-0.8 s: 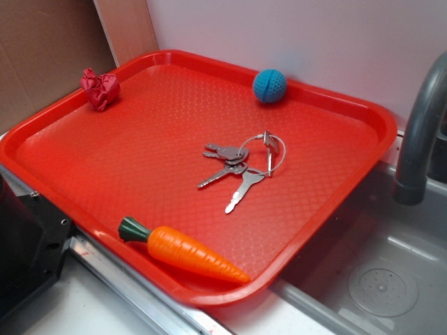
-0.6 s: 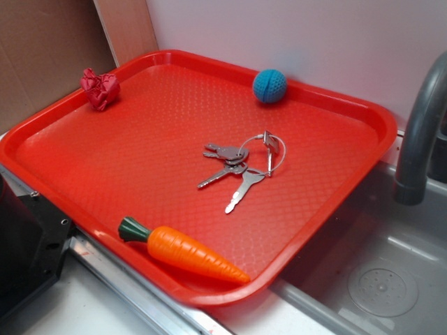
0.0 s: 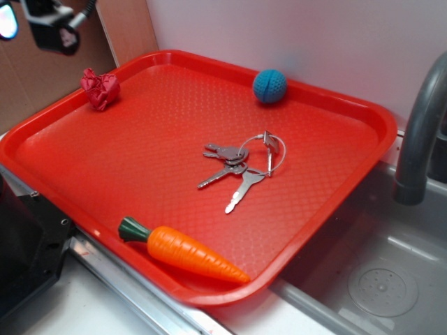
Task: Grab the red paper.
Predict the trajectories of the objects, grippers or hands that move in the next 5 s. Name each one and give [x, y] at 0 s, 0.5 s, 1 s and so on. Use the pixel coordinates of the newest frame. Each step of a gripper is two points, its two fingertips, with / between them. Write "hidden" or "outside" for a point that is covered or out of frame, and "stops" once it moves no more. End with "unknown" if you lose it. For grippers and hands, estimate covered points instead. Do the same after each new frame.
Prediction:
robot's right gripper: [15, 40]/[65, 51] [38, 73]/[92, 72] [42, 75]/[94, 71] [42, 75]/[94, 70] [61, 86]/[109, 71] [74, 89]/[120, 73] [84, 90]/[128, 75] [88, 90]/[130, 76] [86, 86]/[128, 73] [87, 87]/[128, 76] [91, 86]/[122, 77]

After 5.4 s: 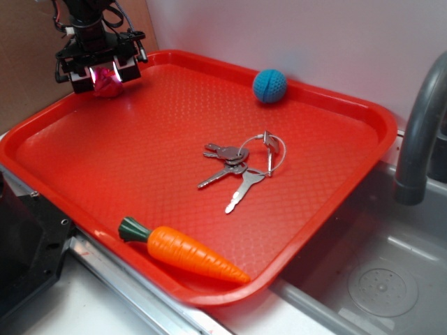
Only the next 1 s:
crumpled red paper: [105, 82] [67, 45] [43, 22]
robot's right gripper: [91, 89]/[122, 81] [75, 63]/[109, 57] outside

